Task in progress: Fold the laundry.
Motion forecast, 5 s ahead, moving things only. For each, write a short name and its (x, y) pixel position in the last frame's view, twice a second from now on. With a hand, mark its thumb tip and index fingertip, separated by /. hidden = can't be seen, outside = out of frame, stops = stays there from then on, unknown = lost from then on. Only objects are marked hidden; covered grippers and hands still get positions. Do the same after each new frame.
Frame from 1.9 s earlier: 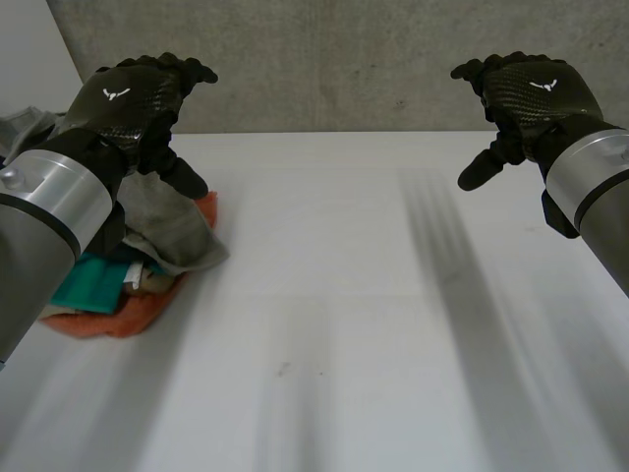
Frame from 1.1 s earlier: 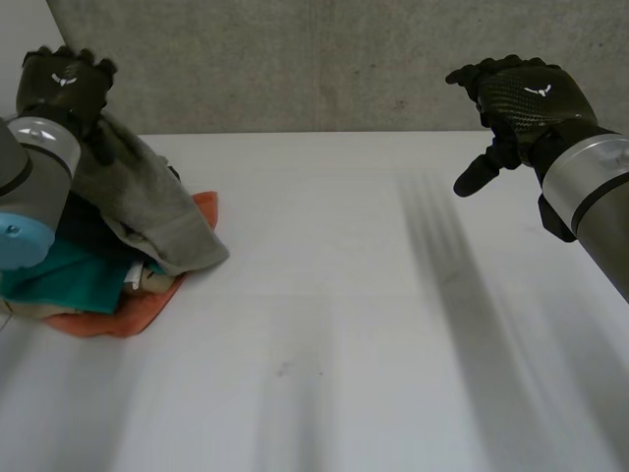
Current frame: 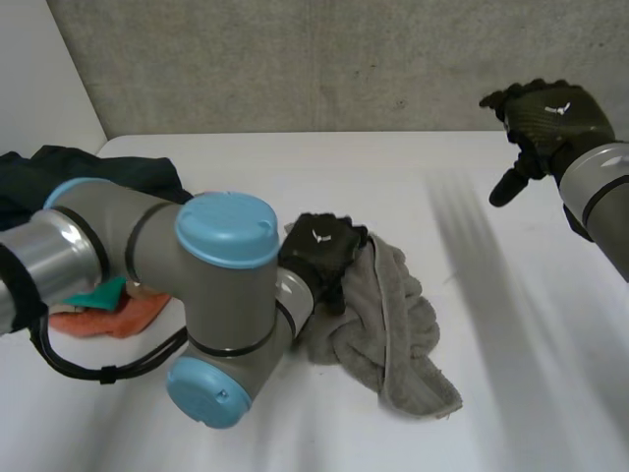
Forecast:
grey towel: (366, 310) (366, 310) (366, 310) (364, 289) (359, 290) (359, 190) (354, 162) (342, 242) (333, 231) (344, 270) (344, 270)
left robot hand: (337, 311)/(366, 236) (244, 298)/(269, 211) (321, 325)/(326, 267) (306, 299)/(322, 233) (319, 258)/(337, 228) (269, 173)/(282, 150) (231, 180)/(243, 150) (212, 326)/(230, 267) (189, 249)/(201, 218) (187, 195)/(195, 180) (212, 195)/(221, 180)
right robot hand: (494, 202)/(482, 103) (466, 324)/(455, 238) (390, 364)/(392, 307) (378, 259)/(369, 223) (369, 211)/(354, 192) (429, 140)/(412, 116) (462, 146)/(444, 120) (454, 268)/(437, 243) (522, 225)/(501, 187) (570, 185)/(543, 149) (532, 330)/(504, 278)

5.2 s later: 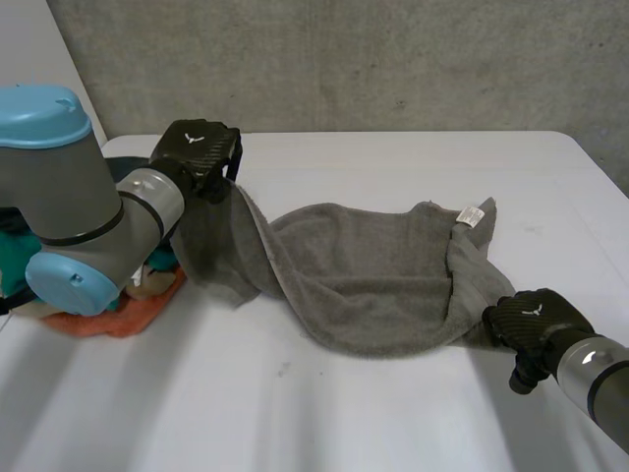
grey towel: (344, 269) (333, 260) (321, 249) (310, 244) (315, 243) (342, 227) (369, 194) (393, 90) (399, 122) (400, 189) (401, 256)
left robot hand: (222, 195)/(231, 180) (216, 198)/(225, 183) (205, 199)/(214, 184) (196, 201)/(206, 186) (191, 205)/(201, 190) (170, 201)/(179, 187) (156, 183)/(166, 168) (175, 104)/(184, 81) (202, 124)/(217, 86) (230, 169)/(253, 114) (259, 213)/(290, 142)
right robot hand: (517, 387)/(488, 329) (500, 328)/(475, 276) (494, 280)/(474, 242) (498, 243)/(481, 211) (509, 261)/(489, 220) (576, 206)/(561, 177) (627, 146)/(620, 127) (627, 64)/(625, 50) (610, 97)/(603, 68) (587, 158)/(574, 109) (563, 220)/(545, 151)

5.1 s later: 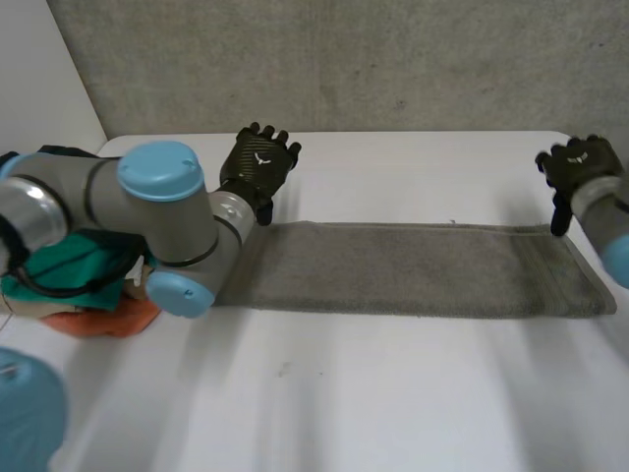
grey towel: (401, 269) (438, 275) (412, 265) (378, 268) (365, 277) (356, 279) (358, 280) (361, 279) (364, 279) (485, 234) (570, 208)
left robot hand: (264, 222)/(297, 147) (253, 245)/(286, 162) (242, 254)/(274, 168) (257, 257)/(293, 169) (265, 256)/(302, 166) (311, 257)/(342, 164) (343, 262)/(381, 166) (340, 269)/(397, 170) (337, 276)/(412, 173) (344, 274)/(428, 169) (352, 273)/(436, 165)
right robot hand: (558, 232)/(540, 159) outside (316, 231)/(300, 258) (400, 290)/(371, 254) (370, 275)/(341, 255) (370, 255)/(351, 211) (406, 270)/(392, 193) (400, 277)/(391, 214) (395, 284)/(390, 235) (502, 235)/(504, 201) (594, 207)/(605, 157)

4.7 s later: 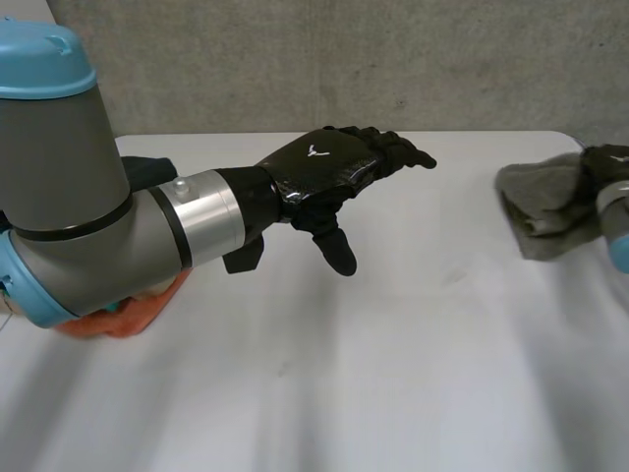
dark green shorts: (98, 197) (98, 197) (98, 197) (108, 166) (268, 201) (385, 324) (385, 324) (385, 324) (413, 202) (395, 221) (390, 235)
left robot hand: (349, 271)/(433, 164) (354, 273)/(438, 166) (176, 195)/(218, 111) (89, 114)/(105, 62) (235, 160)/(253, 117) (344, 328)/(384, 239) (315, 324)/(348, 231) (293, 261)/(306, 224) (291, 73)/(285, 25) (299, 272)/(313, 193) (375, 274)/(390, 217)
right robot hand: (575, 202)/(580, 172) (607, 211)/(622, 147) (496, 220)/(473, 138) (436, 240)/(392, 148) (487, 235)/(455, 139) (513, 221)/(489, 130) (460, 266)/(425, 195) (413, 258)/(392, 233) (468, 90)/(455, 61) (418, 74)/(401, 41) (481, 116)/(469, 49)

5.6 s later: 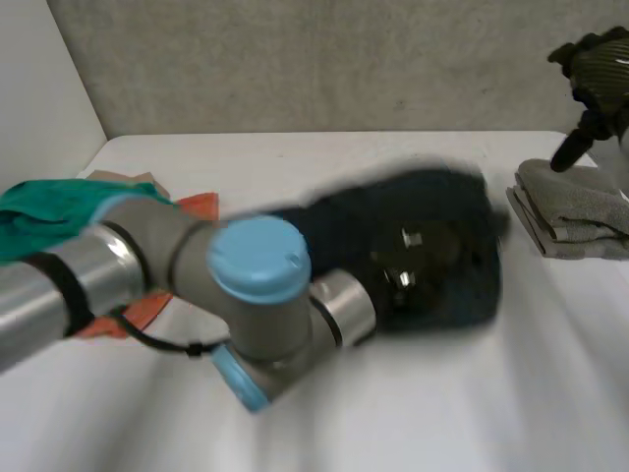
dark green shorts: (383, 251) (381, 305) (381, 305) (381, 305) (375, 177) (383, 229) (403, 285) (407, 276) (420, 223) (408, 133) (378, 120)
left robot hand: (467, 275)/(484, 246) (371, 269)/(409, 176) (277, 289)/(304, 222) (263, 354)/(296, 266) (275, 128)/(284, 110) (267, 197)/(277, 177) (242, 278)/(262, 208) (245, 290)/(264, 239) (240, 158)/(251, 139) (228, 43)/(242, 25) (228, 136)/(238, 110)
right robot hand: (557, 166)/(550, 59) (541, 224)/(519, 132) (507, 288)/(466, 211) (432, 290)/(413, 251) (484, 87)/(472, 61) (447, 270)/(432, 246) (470, 251)/(453, 197) (452, 232)/(433, 206) (473, 125)/(455, 102) (486, 10)/(472, 0) (457, 84)/(441, 57)

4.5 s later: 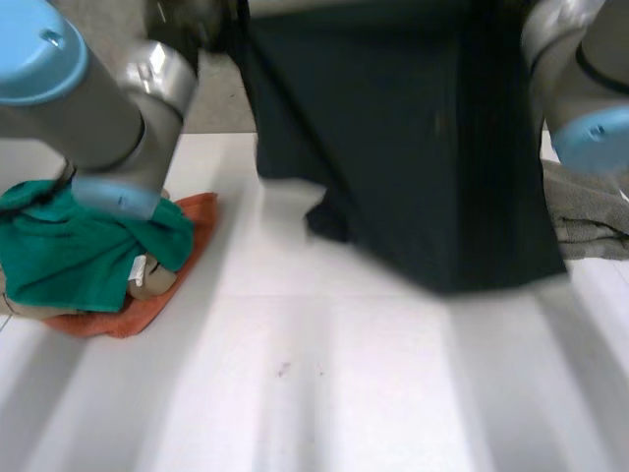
dark green shorts: (408, 133) (378, 120) (369, 283) (360, 298) (352, 314) (348, 319) (347, 317) (349, 325) (368, 341) (384, 270) (385, 270)
left robot hand: (228, 43)/(242, 25) (228, 136)/(238, 110) (216, 346)/(232, 320) (247, 309)/(265, 285) (278, 272)/(297, 250) (268, 282)/(296, 247) (233, 323)/(270, 266) (231, 467)/(263, 405) (250, 418)/(263, 398) (290, 199)/(306, 163) (302, 189)/(329, 98)
right robot hand: (486, 10)/(472, 0) (457, 84)/(441, 57) (454, 342)/(435, 320) (454, 337)/(435, 313) (454, 332)/(435, 307) (453, 323)/(434, 298) (451, 312)/(431, 287) (461, 330)/(442, 304) (494, 381)/(479, 354) (492, 225)/(476, 188) (512, 202)/(491, 116)

